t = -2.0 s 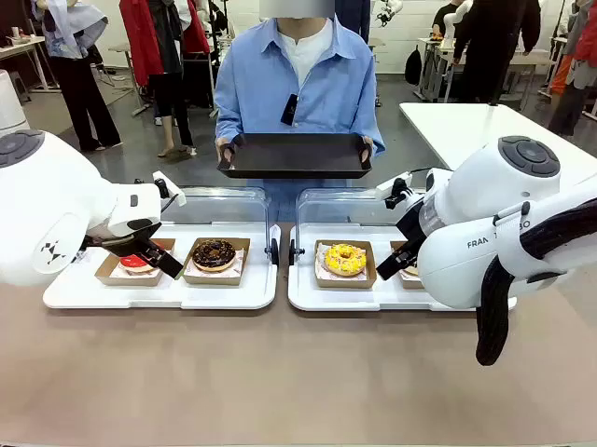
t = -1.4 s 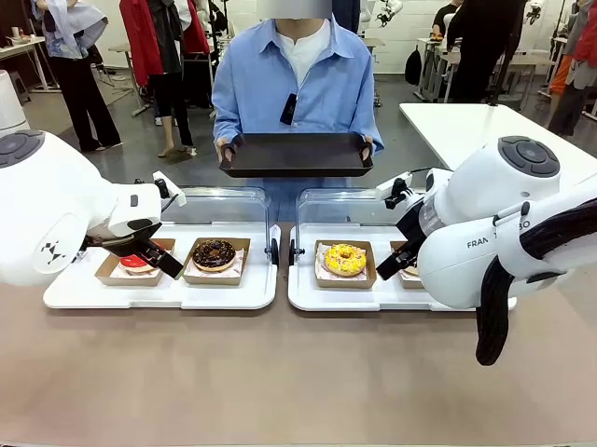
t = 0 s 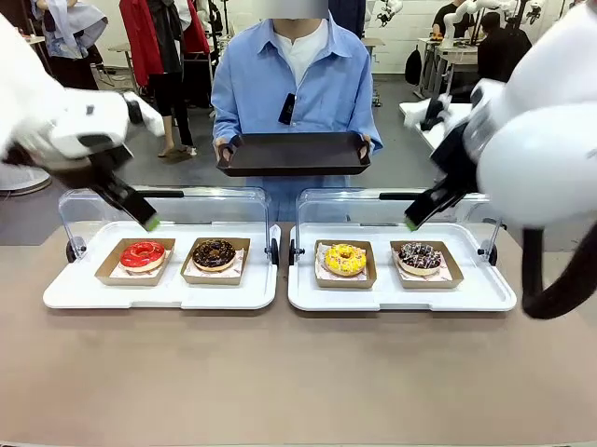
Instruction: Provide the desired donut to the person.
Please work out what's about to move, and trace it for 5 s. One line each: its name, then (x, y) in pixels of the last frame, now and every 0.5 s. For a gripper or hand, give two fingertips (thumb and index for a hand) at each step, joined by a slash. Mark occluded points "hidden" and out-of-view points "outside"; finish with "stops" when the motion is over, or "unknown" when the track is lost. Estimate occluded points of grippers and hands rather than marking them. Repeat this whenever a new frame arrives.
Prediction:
hand on the right: (364, 138)/(362, 156) (363, 137)/(361, 155) (363, 137)/(361, 155) (363, 137)/(361, 155) (362, 136)/(361, 154) (363, 136)/(362, 154) (361, 135)/(360, 155) (362, 134)/(361, 162) (359, 136)/(363, 160) (389, 129)/(392, 149) (439, 129)/(447, 142)
robot's left gripper: (155, 229)/(123, 206) (128, 171)/(91, 146) (129, 180)/(93, 155) (118, 154)/(112, 137) (53, 166)/(70, 143) (2, 185)/(25, 159) (1, 188)/(24, 162) outside outside stops
robot's right gripper: (445, 206)/(408, 227) (475, 152)/(434, 175) (474, 162)/(433, 185) (469, 151)/(448, 167) (490, 135)/(499, 145) (529, 167)/(545, 184) (535, 165)/(553, 184) (562, 164)/(594, 184) stops

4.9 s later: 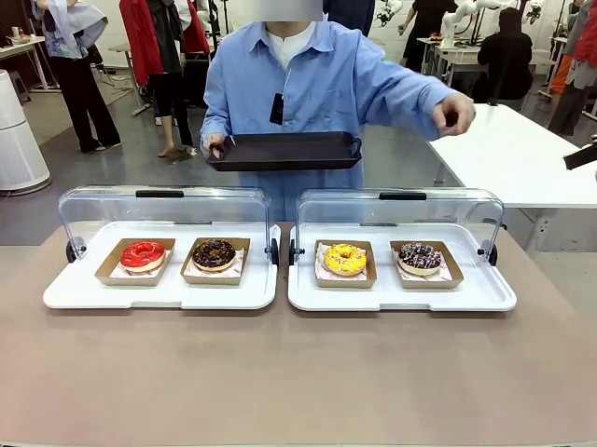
black serving tray: (285, 151) (280, 149) (274, 150) (269, 152) (272, 153) (274, 153) (276, 152) (278, 151) stops
hand on the left: (214, 143)/(219, 156) (211, 142)/(215, 156) (204, 143)/(209, 157) (198, 144)/(203, 159) (203, 143)/(206, 158) (207, 142)/(209, 157) (209, 140)/(211, 155) stops
hand on the right: (441, 126)/(448, 132) (430, 144)/(444, 179) (425, 147)/(439, 180) (421, 149)/(435, 181) stops
robot's right gripper: (566, 165)/(595, 182) (566, 165)/(595, 182) (566, 165)/(595, 182) (566, 165)/(595, 182) (528, 186)/(555, 213) (466, 226)/(483, 259) (457, 235)/(468, 266) (456, 232)/(466, 264) (454, 246)/(462, 278) (452, 261)/(459, 294) (448, 265)/(457, 297)

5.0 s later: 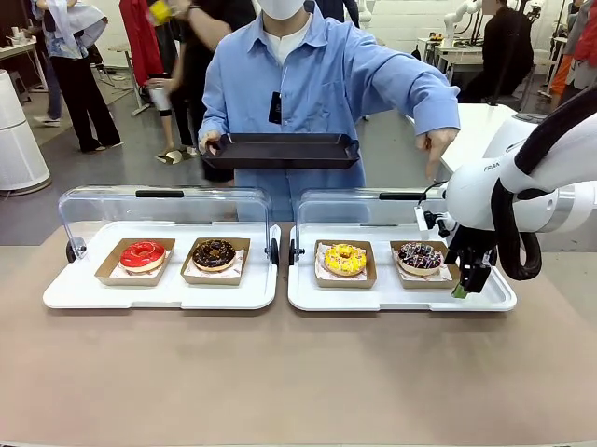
white-drizzled chocolate donut in paper box: (425, 264) (425, 264) (425, 264) (425, 263) (424, 263) (423, 263) (422, 262) (423, 261) (427, 263) (437, 250) (448, 234)
hand on the right: (421, 147)/(430, 180) (421, 147)/(430, 179) (421, 147)/(429, 178) (421, 147)/(429, 177) (422, 146)/(430, 177) (423, 146)/(431, 176) (424, 145)/(432, 176) (425, 143)/(433, 175) (425, 142)/(430, 170) (405, 142)/(405, 165) (379, 142)/(373, 160)
robot's right gripper: (448, 265)/(457, 297) (452, 267)/(460, 296) (451, 265)/(460, 293) (448, 265)/(457, 293) (448, 266)/(457, 294) (444, 271)/(451, 296) (444, 278)/(448, 293) (445, 285)/(445, 285) (449, 280)/(449, 281) (482, 280)/(482, 280) (496, 259)/(496, 259)

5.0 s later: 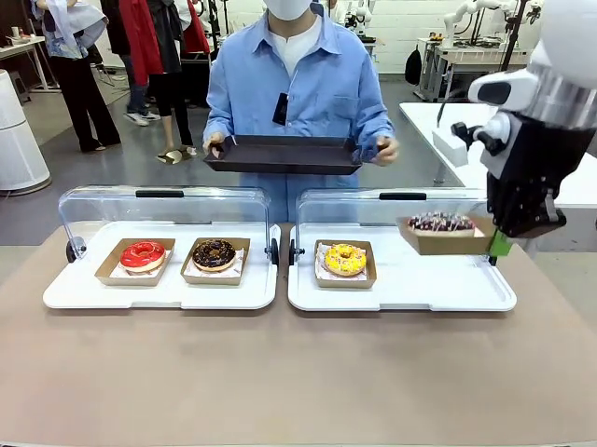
black serving tray: (283, 155) (287, 155) (286, 153) (281, 165) (281, 178) (283, 177) (283, 175) (281, 174) stops
white-drizzled chocolate donut in paper box: (448, 234) (438, 204) (437, 191) (438, 192) (438, 193) (438, 193) (385, 112) (351, 126) (334, 146) (333, 166) (332, 173)
hand on the left: (217, 141)/(217, 156) (221, 140)/(222, 156) (215, 136)/(216, 153) (198, 145)/(198, 164) (189, 156)/(191, 178) (192, 155)/(194, 177) (191, 153)/(193, 175) stops
hand on the right: (379, 142)/(373, 160) (364, 144)/(364, 161) (360, 142)/(362, 158) (365, 149)/(366, 168) (370, 159)/(372, 182) (372, 158)/(374, 181) (372, 156)/(374, 180) (373, 154)/(372, 178) stops
robot's right gripper: (496, 259)/(496, 259) (481, 211)/(482, 212) (480, 207)/(480, 208) (481, 209)/(482, 210) (481, 209)/(482, 210) (481, 209)/(482, 210) (427, 133)/(427, 134) (368, 137)/(368, 137) (360, 156)/(360, 156) (361, 177)/(362, 182) (358, 174)/(362, 186)

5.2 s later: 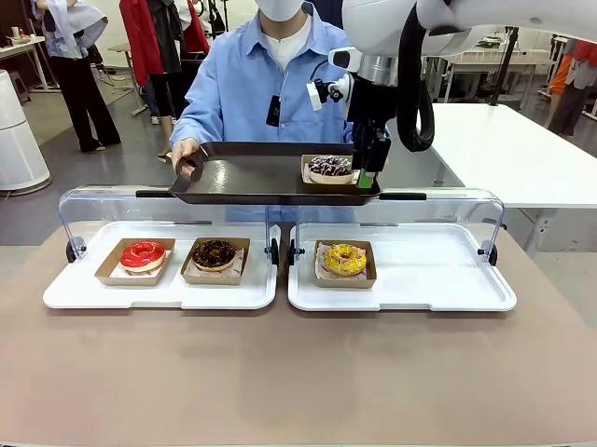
black serving tray: (276, 173) (278, 173) (280, 164) (283, 155) (287, 152) (293, 158) (295, 159) (295, 159) (295, 159) stops
white-drizzled chocolate donut in paper box: (331, 173) (333, 173) (333, 163) (334, 152) (335, 149) (337, 156) stops
hand on the left: (187, 152)/(188, 173) (188, 153)/(190, 174) (196, 145)/(199, 164) (204, 137)/(208, 154) (213, 135)/(216, 152) (222, 143)/(225, 160) (227, 142)/(229, 160) (226, 142)/(229, 160) (226, 142)/(228, 159) (225, 140)/(226, 157) (197, 127)/(203, 150)
hand on the right: (374, 154)/(369, 175) (374, 154)/(370, 175) (368, 145)/(367, 164) (361, 137)/(364, 154) (358, 135)/(362, 150) (358, 141)/(362, 156) stops
robot's right gripper: (356, 164)/(365, 186) (358, 163)/(366, 186) (376, 161)/(388, 184) (484, 188)/(506, 219) (496, 187)/(515, 219) (497, 188)/(517, 220) (497, 188)/(517, 220) (510, 181)/(542, 214) (584, 169)/outside (565, 190)/(594, 212) (566, 191)/(594, 212)

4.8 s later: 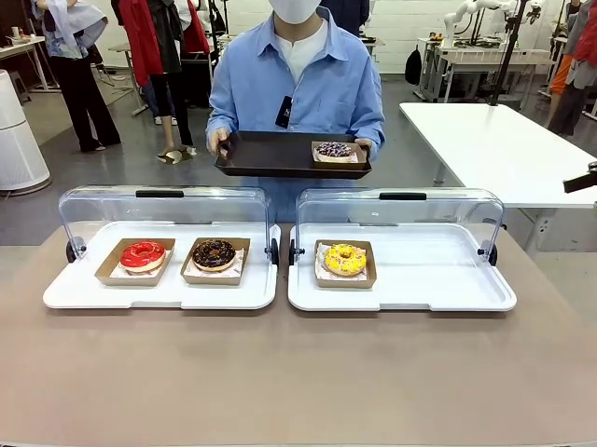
hand on the left: (223, 137)/(225, 154) (159, 112)/(171, 145) (140, 127)/(147, 160) (122, 143)/(123, 175) (107, 152)/(104, 183) (102, 151)/(100, 182) (114, 147)/(112, 176) (124, 145)/(122, 174) (129, 147)/(126, 177) stops
hand on the right: (356, 141)/(362, 156) (358, 139)/(364, 155) (356, 137)/(362, 153) (353, 136)/(359, 151) (348, 135)/(356, 150) (344, 134)/(352, 149) (349, 133)/(356, 149) (355, 134)/(361, 149) (359, 135)/(365, 151) stops
robot's left gripper: outside outside outside outside outside/(3, 177) (41, 240)/(54, 213) (77, 273)/(93, 242) (73, 272)/(91, 240) (77, 276)/(95, 244) (91, 286)/(110, 255) (98, 288)/(116, 258)

